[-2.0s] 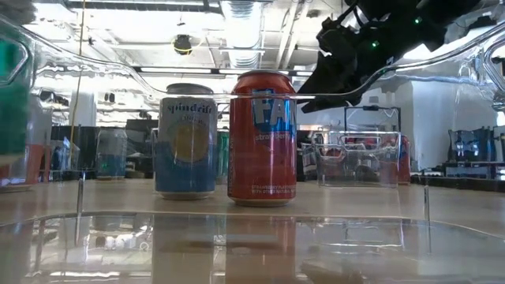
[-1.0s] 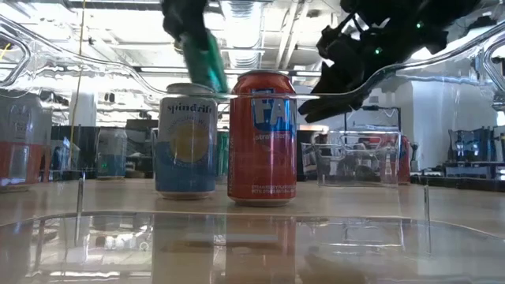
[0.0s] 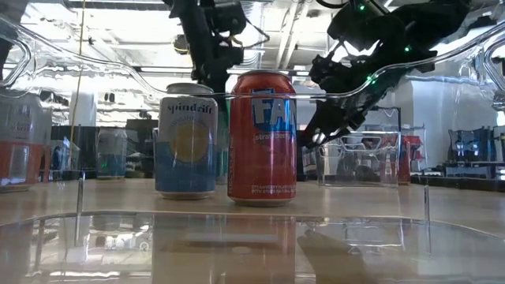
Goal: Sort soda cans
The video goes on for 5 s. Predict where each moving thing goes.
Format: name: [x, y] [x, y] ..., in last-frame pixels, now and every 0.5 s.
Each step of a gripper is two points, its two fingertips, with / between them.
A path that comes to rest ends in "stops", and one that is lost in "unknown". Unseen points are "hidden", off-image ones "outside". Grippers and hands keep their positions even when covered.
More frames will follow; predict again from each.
green soda can: [225, 123] [225, 136] [225, 144] [224, 152] stops
robot's left gripper: [215, 109]/[221, 110] [214, 124]/[220, 126] [216, 140]/[221, 145] [217, 133]/[223, 139] [218, 128]/[225, 133] [216, 130]/[224, 136] [217, 119]/[225, 126] [227, 78]/[236, 82] [218, 32]/[228, 27] [180, 38]/[189, 28] [157, 59]/[167, 49]
robot's right gripper: [299, 144]/[308, 147] [298, 143]/[307, 146] [299, 144]/[308, 147] [299, 144]/[308, 147] [301, 145]/[309, 148] [300, 145]/[309, 148] [300, 145]/[309, 148] [301, 142]/[309, 146] [330, 98]/[339, 105] [362, 68]/[369, 82] [366, 66]/[372, 81]

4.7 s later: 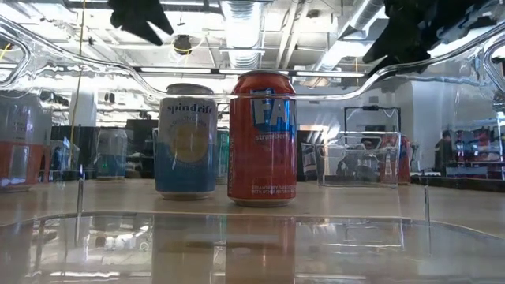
robot's left gripper: [163, 44]/[173, 34] [163, 67]/[171, 58] [183, 60]/[187, 46] [183, 57]/[194, 46] [194, 43]/[207, 29] [190, 48]/[202, 37] [188, 50]/[200, 39] [187, 51]/[199, 40] stops
robot's right gripper: [363, 61]/[369, 77] [371, 62]/[374, 79] [372, 58]/[374, 76] [361, 80]/[373, 90] [372, 109]/[393, 113] [378, 118]/[397, 116] [378, 132]/[397, 131] [378, 132]/[398, 131] [357, 111]/[373, 113] [379, 104]/[396, 101] [377, 131]/[396, 131]

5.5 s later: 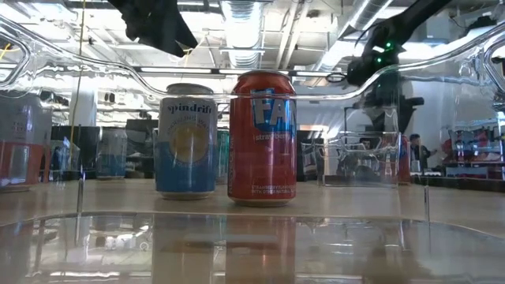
red Fanta can: [396, 159] [389, 159] [382, 159] stops
clear plastic bin: [356, 159] [347, 159] [339, 159] stops
robot's right gripper: [383, 138]/[402, 135] [380, 142]/[398, 138] [367, 137]/[384, 136] [365, 127]/[382, 127] [368, 115]/[383, 115] [363, 114]/[379, 114] [371, 116]/[390, 118] [368, 123]/[392, 126] [359, 121]/[383, 125] [360, 130]/[387, 134] [357, 137]/[382, 141]

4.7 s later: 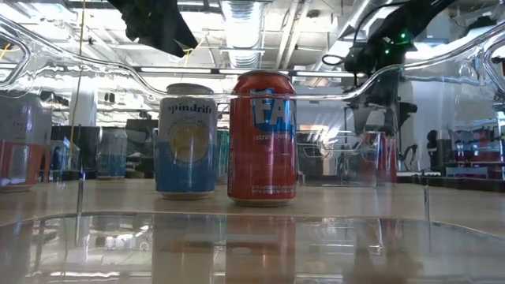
red Fanta can: [380, 159] [380, 159] [380, 159] [378, 159] [380, 159] [383, 153] [356, 131] [332, 122] [323, 137] [314, 152] [311, 158]
robot's left gripper: [184, 54]/[196, 45] [184, 54]/[196, 45] [184, 54]/[196, 45] [184, 54]/[196, 45] [184, 54]/[196, 45] [184, 54]/[196, 45] [184, 55]/[195, 46] [184, 55]/[196, 45] [181, 62]/[194, 56] [180, 67]/[194, 62] [180, 67]/[194, 62]
robot's right gripper: [357, 134]/[384, 139] [358, 137]/[380, 141] [359, 137]/[381, 141] [354, 136]/[380, 141] [360, 148]/[384, 151] [365, 145]/[384, 147] [352, 103]/[370, 104] [316, 114]/[332, 116] [300, 142]/[316, 143] [296, 140]/[313, 141] [294, 138]/[314, 139]

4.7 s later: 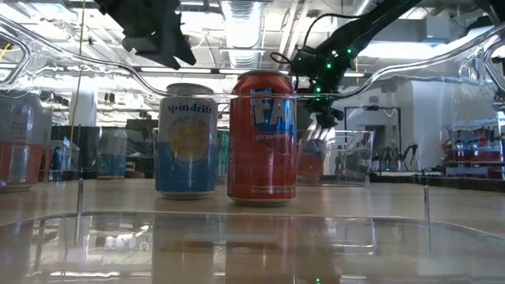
red Fanta can: hidden hidden hidden hidden hidden hidden hidden hidden hidden [474, 120] [399, 79]
robot's left gripper: [180, 67]/[194, 62] [180, 67]/[194, 62] [180, 67]/[194, 62] [181, 66]/[194, 60] [183, 63]/[197, 55] [184, 62]/[198, 53] [185, 62]/[198, 53] [188, 59]/[201, 49] stops
robot's right gripper: [295, 139]/[313, 141] [296, 125]/[316, 128] [341, 94]/[362, 98] [379, 72]/[400, 80] [429, 71]/[446, 79] outside outside outside outside [473, 92]/[483, 105] [390, 47]/[402, 62]

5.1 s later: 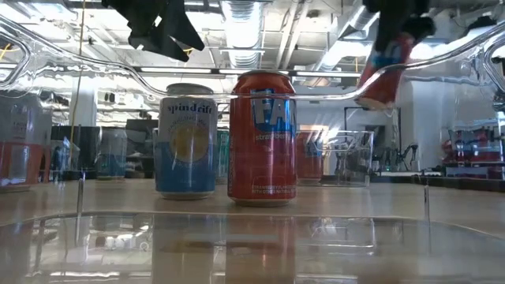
red Fanta can: [384, 71] [357, 108] [343, 144] [337, 156] [332, 157] stops
clear plastic bin: [331, 159] [331, 159] [336, 159] [344, 159] [343, 159] [342, 159] stops
robot's right gripper: [378, 51]/[392, 64] [345, 93]/[359, 96] [335, 136]/[348, 134] [329, 140]/[340, 137] [323, 135]/[338, 134] [322, 120]/[338, 119] [318, 128]/[326, 127] [310, 147]/[314, 146] [315, 147]/[319, 147] [304, 145]/[307, 145] [302, 150]/[305, 150]

